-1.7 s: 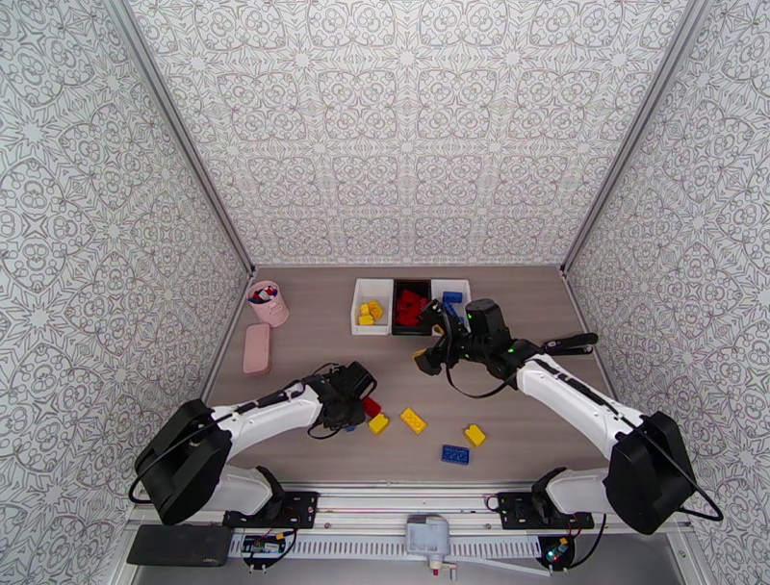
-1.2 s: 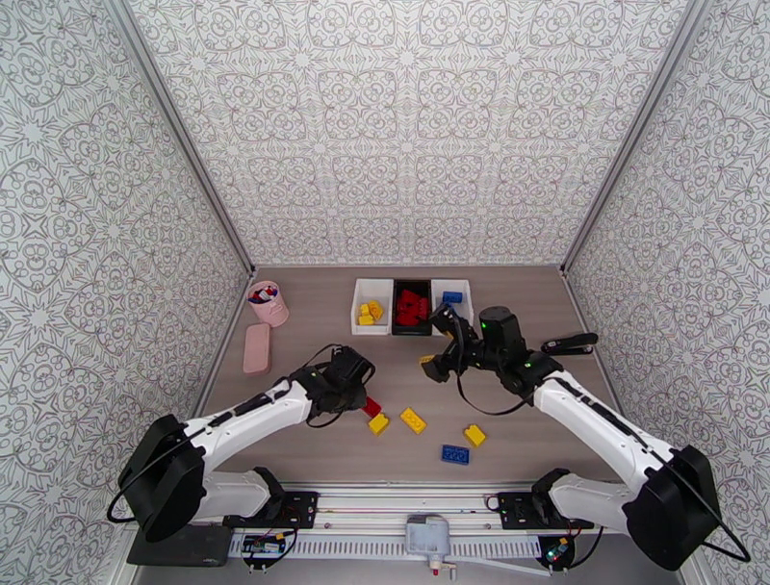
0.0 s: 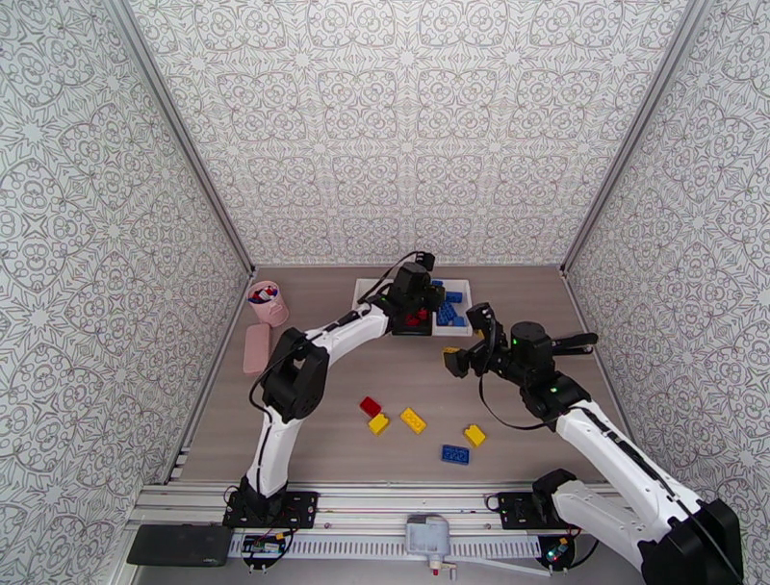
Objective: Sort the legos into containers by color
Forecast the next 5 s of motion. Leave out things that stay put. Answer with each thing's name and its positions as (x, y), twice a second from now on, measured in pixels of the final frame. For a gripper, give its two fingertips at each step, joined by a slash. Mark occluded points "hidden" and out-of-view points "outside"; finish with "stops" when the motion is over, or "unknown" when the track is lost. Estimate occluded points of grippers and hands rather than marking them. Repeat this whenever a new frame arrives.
small blue lego brick: (437, 286) (446, 284) (454, 286) (454, 305) stops
left gripper: (430, 286)/(443, 291) (438, 283)/(452, 288) (441, 280)/(460, 286) (418, 279)/(459, 289) (393, 289)/(439, 304) (383, 313)/(424, 357) (397, 366)/(410, 415) (397, 377)/(405, 433) (397, 378)/(405, 435) (397, 378)/(405, 435) (391, 370)/(404, 423)
right gripper: (443, 350)/(481, 330) (447, 350)/(486, 331) (451, 350)/(491, 332) (459, 346)/(500, 331) (466, 344)/(510, 336) (474, 350)/(521, 347) (463, 380)/(509, 383) (455, 416)/(497, 420) (460, 435)/(492, 431) (466, 439)/(485, 434) (458, 411)/(474, 407)

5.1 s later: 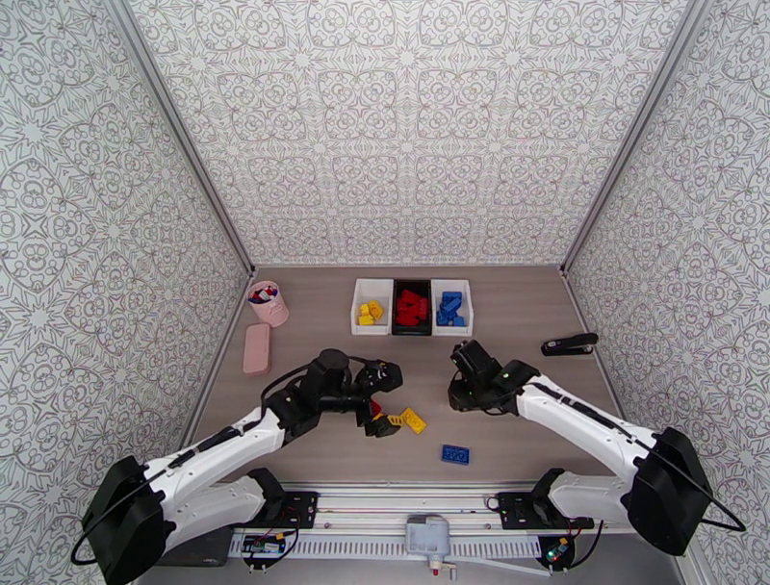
left gripper: (390, 368)/(403, 420) (375, 349)/(400, 395) (358, 345)/(391, 387) (341, 348)/(379, 387) (339, 351)/(377, 391) (345, 361)/(377, 406) (349, 366)/(374, 412) (346, 364)/(372, 410) (344, 362)/(371, 408) (348, 364)/(376, 407) (357, 371)/(386, 411)
right gripper: (456, 403)/(472, 400) (441, 358)/(457, 355) (414, 329)/(430, 326) (388, 305)/(403, 303) (378, 301)/(396, 297) (386, 311)/(417, 303) (402, 379)/(429, 368) (404, 413)/(427, 401) (406, 425)/(424, 414) (406, 394)/(419, 386) (389, 332)/(402, 326)

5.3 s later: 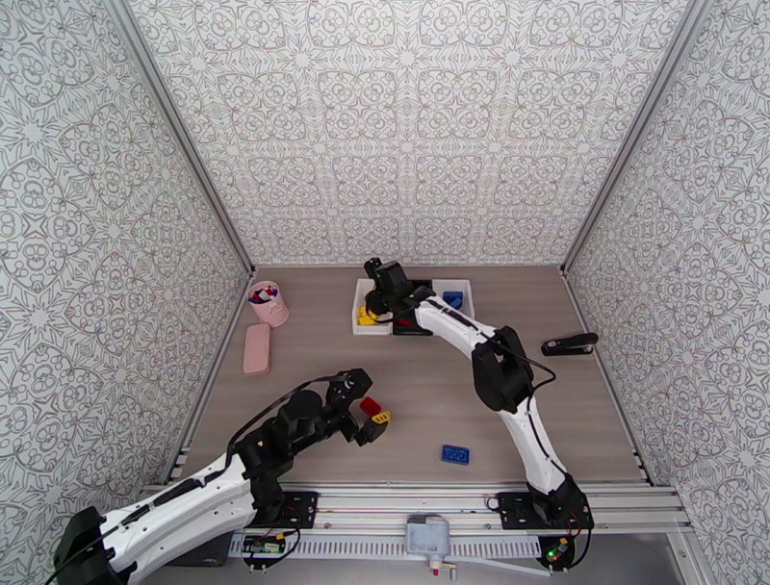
small yellow lego brick: hidden (379, 424) (379, 424) hidden hidden hidden (378, 365) hidden hidden (381, 318) (381, 318)
left gripper: (360, 376)/(390, 415) (353, 374)/(385, 410) (359, 386)/(385, 417) (365, 399)/(385, 422) (370, 411)/(385, 425) (371, 395)/(385, 403) (368, 339)/(382, 345) (366, 299)/(381, 302) (356, 296)/(382, 299) (320, 301)/(363, 305) (286, 308)/(334, 311)
right gripper: (371, 306)/(384, 301) (366, 308)/(395, 300) (404, 324)/(433, 306) (423, 341)/(451, 318) (429, 358)/(456, 333) (432, 364)/(458, 338) (431, 359)/(458, 334) (427, 354)/(455, 330) (422, 360)/(449, 336) (398, 384)/(421, 359) (363, 412)/(383, 390)

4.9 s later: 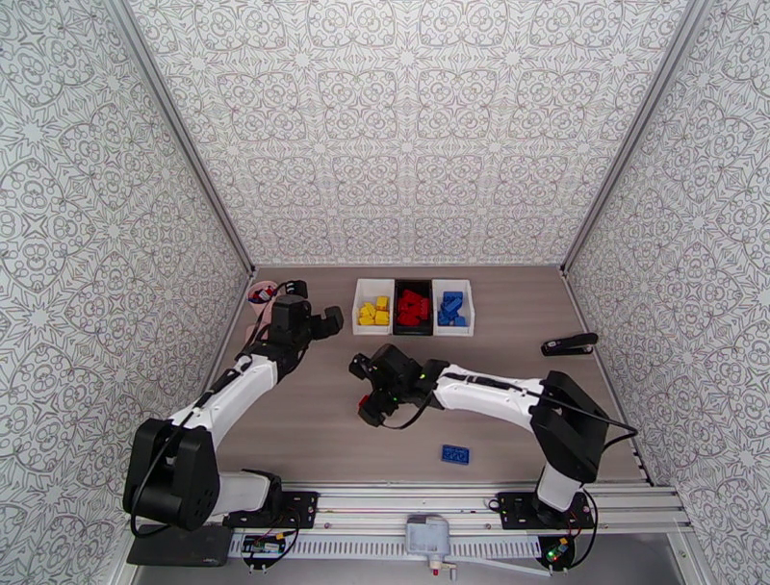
red lego brick: (369, 406) hidden hidden hidden hidden hidden hidden (415, 309) stops
left gripper: (286, 308)/(334, 311) (283, 309)/(331, 312) (282, 309)/(330, 312) (290, 311)/(341, 317) (311, 320)/(360, 332) (330, 329)/(374, 349) (336, 331)/(377, 357) (345, 338)/(379, 373) (350, 347)/(377, 388) (350, 349)/(375, 393) (350, 350)/(375, 395)
right gripper: (363, 412)/(384, 389) (360, 413)/(379, 395) (365, 408)/(378, 398) (381, 376)/(395, 368) (406, 335)/(420, 330) (408, 309)/(425, 304) (403, 307)/(430, 300) (413, 326)/(443, 311) (437, 399)/(454, 370) (449, 462)/(455, 429) (452, 462)/(455, 443)

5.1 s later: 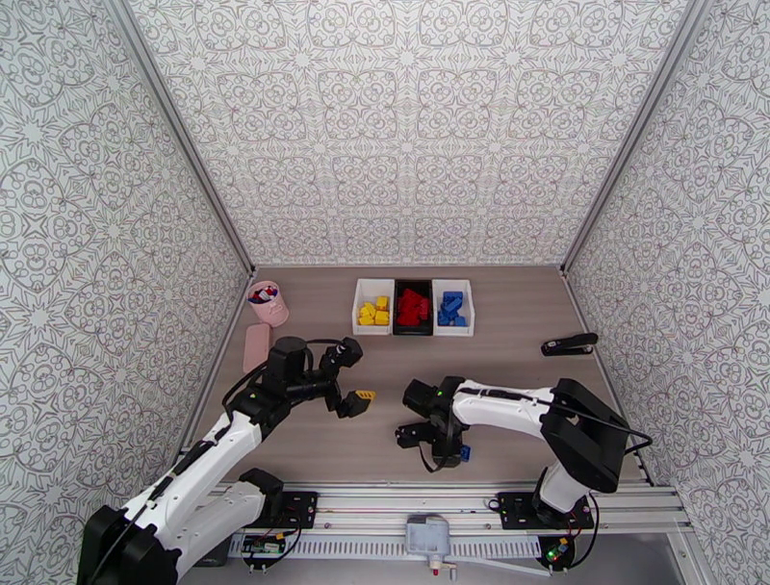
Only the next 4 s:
long blue lego brick: (456, 453) (457, 444) hidden hidden hidden (451, 312) stops
left gripper: (350, 350)/(375, 395) (349, 350)/(375, 395) (356, 348)/(387, 390) (359, 345)/(393, 385) (321, 341)/(361, 366) (272, 337)/(321, 343) (252, 348)/(302, 347) (254, 339)/(303, 339) (254, 339)/(303, 339)
right gripper: (452, 461)/(455, 444) (452, 453)/(455, 436) (443, 353)/(455, 343) (443, 315)/(458, 311) (457, 313)/(487, 307) (474, 315)/(523, 308) (496, 337)/(547, 337) stops

